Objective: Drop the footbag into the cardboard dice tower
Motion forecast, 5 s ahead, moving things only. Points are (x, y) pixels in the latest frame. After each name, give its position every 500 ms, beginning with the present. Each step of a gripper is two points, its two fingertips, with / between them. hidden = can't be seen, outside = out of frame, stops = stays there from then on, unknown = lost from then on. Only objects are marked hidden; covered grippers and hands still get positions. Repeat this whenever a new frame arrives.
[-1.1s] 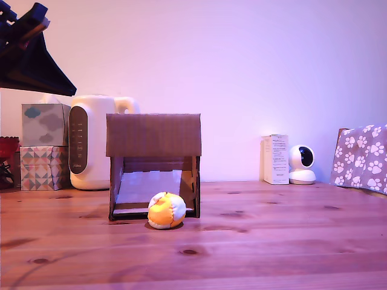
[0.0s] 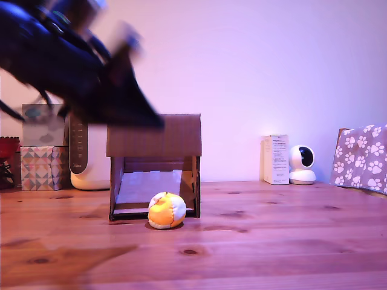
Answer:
yellow and white footbag: (166, 210) (166, 210) (166, 210) (166, 210) (166, 210) (166, 210) (181, 167) (175, 75) (171, 70) (169, 87) (162, 118)
gripper: (161, 128)/(161, 128) (159, 168)/(176, 163) (143, 162)/(184, 151) (143, 198)/(184, 191) (155, 209)/(193, 202) (167, 216)/(175, 214) (185, 172)/(189, 170) (181, 81)/(185, 79) (152, 38)/(156, 36) (167, 86)/(170, 85) (164, 98)/(170, 96)

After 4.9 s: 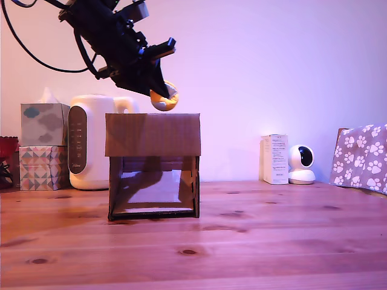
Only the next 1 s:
yellow and white footbag: (164, 95) (157, 208) (157, 213)
gripper: (166, 98)/(169, 97) (155, 105)/(172, 100) (153, 43)/(153, 43)

